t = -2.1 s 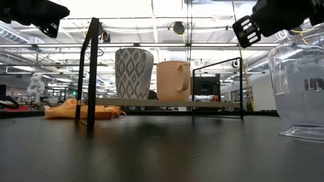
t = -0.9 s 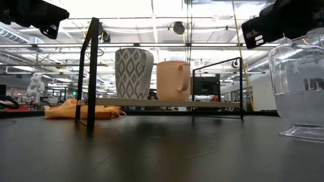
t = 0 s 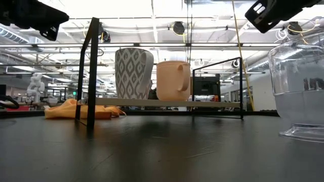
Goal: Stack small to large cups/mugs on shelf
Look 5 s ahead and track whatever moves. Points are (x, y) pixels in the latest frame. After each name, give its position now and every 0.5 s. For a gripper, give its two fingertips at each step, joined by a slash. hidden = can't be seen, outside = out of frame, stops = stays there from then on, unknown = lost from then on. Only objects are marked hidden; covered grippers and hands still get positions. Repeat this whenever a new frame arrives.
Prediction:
right gripper: (264, 18)/(269, 10) (276, 20)/(281, 18) (285, 21)/(291, 21) (285, 32)/(297, 25) (284, 47)/(303, 31) (292, 55)/(309, 38) (298, 72)/(316, 56) (291, 75)/(307, 60) (293, 74)/(311, 58) (295, 73)/(315, 57) (293, 79)/(311, 64)

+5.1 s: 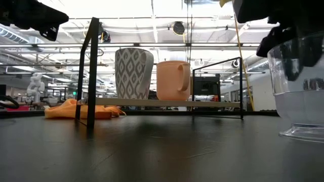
clear glass mug: (302, 85) (303, 86) (314, 81) (320, 75) (305, 68) (286, 56) (274, 33) (273, 45) (257, 54) (238, 63) (218, 71)
left gripper: (67, 15)/(68, 20) (67, 15)/(68, 20) (67, 15)/(68, 20) (67, 15)/(68, 20) (67, 17)/(68, 21) (67, 20)/(67, 24) (67, 21)/(67, 25) stops
right gripper: (292, 80)/(310, 66) (296, 87)/(315, 75) (304, 82)/(310, 81) (313, 85)/(318, 82) (286, 71)/(292, 70) (256, 52)/(262, 52) (250, 33)/(255, 34) (250, 43)/(254, 43) (237, 51)/(241, 51) (220, 59)/(224, 59) (204, 67)/(208, 67)

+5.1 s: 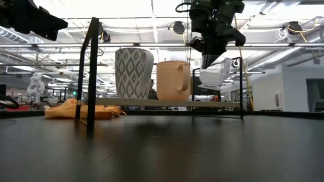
clear glass mug: (215, 73) (211, 79) (208, 82) (205, 86) stops
left gripper: (67, 22)/(67, 26) (67, 23)/(67, 27) (67, 23)/(67, 28) (67, 24)/(66, 28) (66, 27)/(66, 31) (66, 29)/(66, 32) (66, 29)/(66, 32) (66, 29)/(66, 32) (66, 29)/(66, 32) (66, 29)/(66, 32) (67, 20)/(67, 24)
right gripper: (201, 68)/(205, 68) (199, 75)/(202, 75) (196, 79)/(199, 79) (193, 83)/(196, 83) (194, 84)/(197, 84) (196, 84)/(198, 84) (196, 84)/(199, 85) (194, 83)/(199, 86) (192, 79)/(197, 81) (189, 65)/(195, 68) (194, 31)/(199, 32)

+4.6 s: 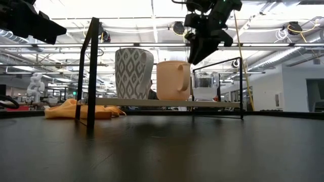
left gripper: (66, 29)/(66, 32) (68, 18)/(67, 22) (70, 10)/(70, 14) (66, 7)/(66, 11) (66, 13)/(66, 16) (66, 25)/(66, 28) (65, 39)/(65, 42) (68, 46)/(68, 49) (75, 48)/(75, 51) (81, 50)/(81, 53) (79, 52)/(79, 55)
right gripper: (188, 62)/(195, 65) (196, 23)/(200, 24) outside (251, 6)/(252, 3) (248, 17)/(249, 14) (248, 31)/(248, 28) (248, 41)/(248, 38) (244, 52)/(244, 49) (242, 57)/(242, 55) (240, 58)/(240, 56) (244, 52)/(244, 49)

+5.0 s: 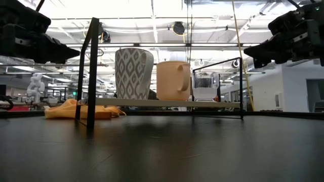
right gripper: (244, 53)/(244, 50) (245, 48)/(245, 45) (248, 42)/(249, 38) stops

